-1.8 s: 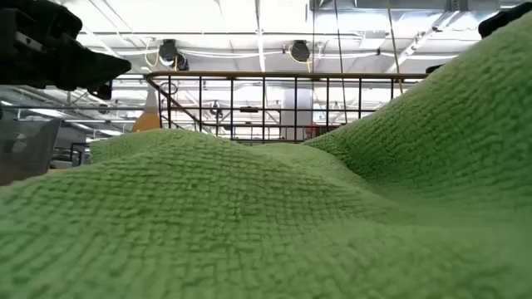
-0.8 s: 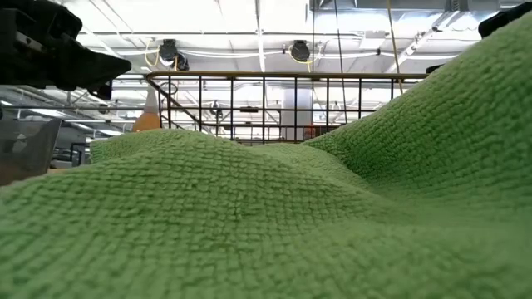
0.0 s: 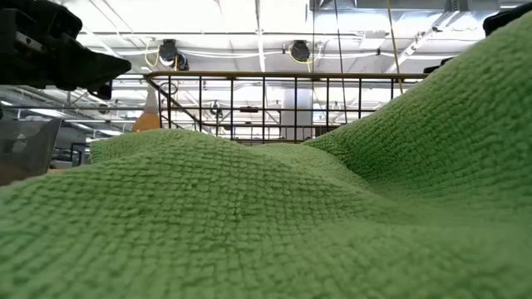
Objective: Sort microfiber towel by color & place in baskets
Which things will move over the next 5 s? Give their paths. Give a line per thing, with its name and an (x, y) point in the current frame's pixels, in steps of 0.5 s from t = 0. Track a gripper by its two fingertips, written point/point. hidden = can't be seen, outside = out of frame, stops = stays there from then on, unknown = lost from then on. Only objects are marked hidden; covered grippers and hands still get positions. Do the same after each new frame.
robot's right gripper: (425, 73)/(425, 73) (420, 51)/(420, 51) outside outside outside (460, 31)/(460, 31) (487, 73)/(487, 73) outside outside outside outside

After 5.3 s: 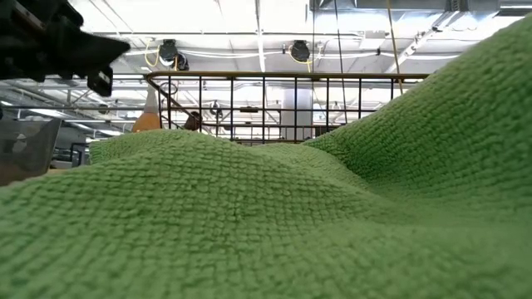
orange towel: hidden (509, 2) hidden hidden hidden (271, 3) (266, 5) (256, 5) (250, 21) (251, 62) (253, 115)
robot's left gripper: (125, 43)/(124, 42) (120, 9)/outside outside outside outside outside outside outside outside (265, 60)/(266, 59) (262, 113)/(265, 111)

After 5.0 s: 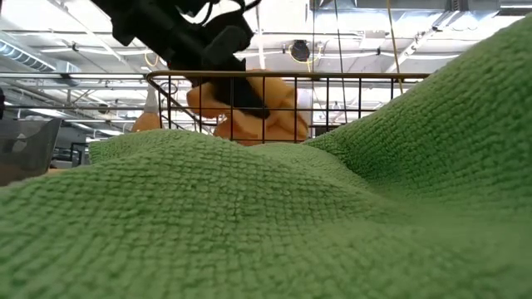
orange towel: (253, 115) (247, 130) (246, 151) (251, 167) stops
orange towel: hidden hidden hidden hidden hidden hidden hidden hidden hidden (121, 115) (136, 86)
robot's left gripper: (262, 113)/(265, 111) (254, 122)/(261, 116) (252, 121)/(261, 112) (250, 76)/(257, 58) (163, 78)/(172, 74) (112, 125)/(118, 129) (82, 159)/(97, 166) (68, 188)/(80, 195) (94, 188)/(95, 190) (141, 126)/(142, 126) (156, 49)/(156, 48)

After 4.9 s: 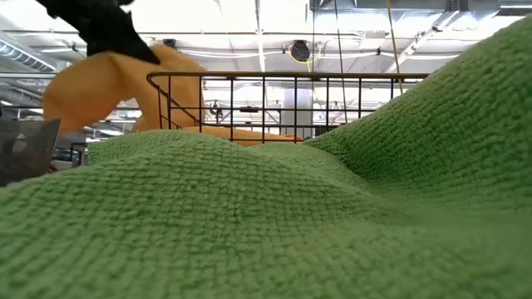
orange towel: (131, 96) (151, 52) (158, 28) (153, 20) (146, 20) (142, 32) (212, 38) (289, 41) (331, 51) (356, 89) (358, 126)
robot's left gripper: (156, 59)/(156, 59) outside outside outside outside outside outside outside outside stops
robot's right gripper: outside outside outside outside outside outside (205, 9)/(207, 9) outside (341, 6)/(341, 7) (346, 81)/(347, 82) (359, 107)/(362, 113)

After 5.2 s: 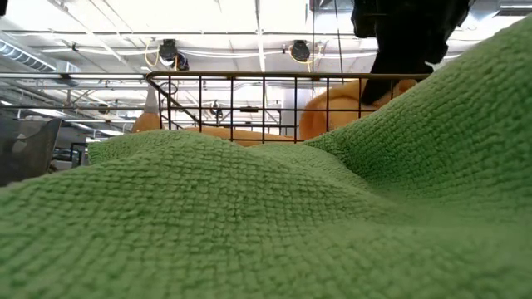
orange towel: (356, 135) (355, 147) (354, 160) (353, 168) (353, 168) (353, 168) (353, 168) hidden hidden hidden hidden
green towel: (295, 201) (295, 201) (295, 201) (295, 201) (295, 201) (295, 201) (293, 203) (287, 196) (280, 182) (273, 168) (293, 125)
robot's right gripper: (366, 102)/(370, 114) (360, 42)/(359, 60) (355, 131)/(355, 131) (349, 67)/(349, 71) outside/(412, 20) outside/(377, 35) (379, 105)/(359, 129) (315, 160)/(330, 178) (312, 223)/(327, 219) (325, 177)/(325, 178) outside

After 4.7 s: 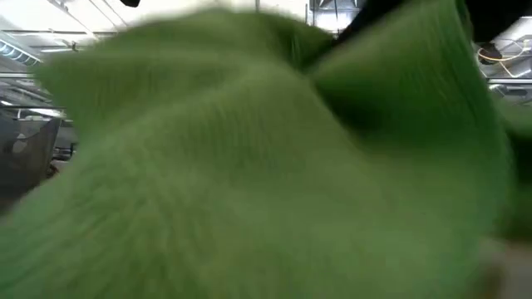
green towel: (270, 162) (308, 100) (345, 38) hidden hidden hidden hidden hidden hidden (17, 71) (17, 102)
robot's right gripper: (314, 86)/(314, 87) outside outside outside outside outside outside outside outside outside outside

